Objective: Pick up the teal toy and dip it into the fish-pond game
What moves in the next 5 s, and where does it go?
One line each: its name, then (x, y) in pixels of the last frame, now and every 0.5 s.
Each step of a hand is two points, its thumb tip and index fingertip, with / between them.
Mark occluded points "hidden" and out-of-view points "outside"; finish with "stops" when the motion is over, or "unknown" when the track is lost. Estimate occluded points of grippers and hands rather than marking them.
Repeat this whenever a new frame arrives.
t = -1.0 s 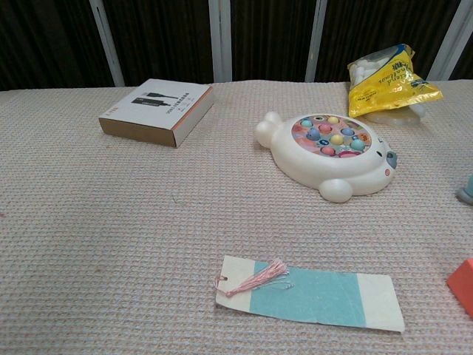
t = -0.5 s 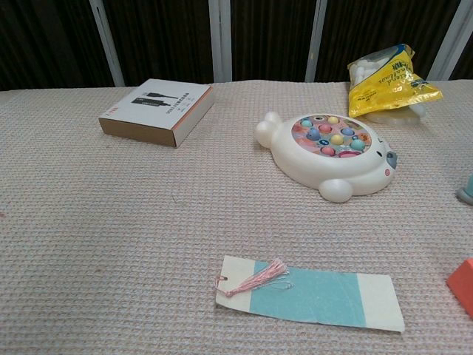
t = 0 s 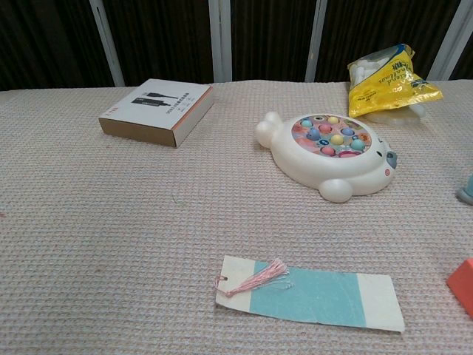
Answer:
teal toy hammer: (469, 190) (469, 190) (469, 190) (468, 189) (468, 188) (466, 161) (433, 106) (388, 105) (373, 112) (371, 124) (378, 109)
five-fingered robot hand: outside outside outside outside outside outside (436, 114)/(429, 96) (387, 113)/(380, 96) (374, 118)/(366, 101) (372, 130)/(364, 113) (378, 116)/(371, 99)

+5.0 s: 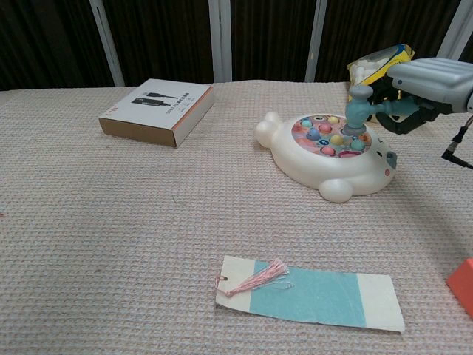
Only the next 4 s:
teal toy hammer: (378, 109) (373, 125) (407, 94) (444, 132) (453, 153) (460, 175) (457, 171) (455, 166) (453, 161)
five-fingered robot hand: (378, 116)/(371, 99) (375, 131)/(367, 114) (407, 102)/(400, 85) (450, 140)/(442, 123) (464, 161)/(458, 144) (472, 183)/(460, 160) (472, 179)/(452, 158) (470, 172)/(447, 149) (466, 166)/(443, 143)

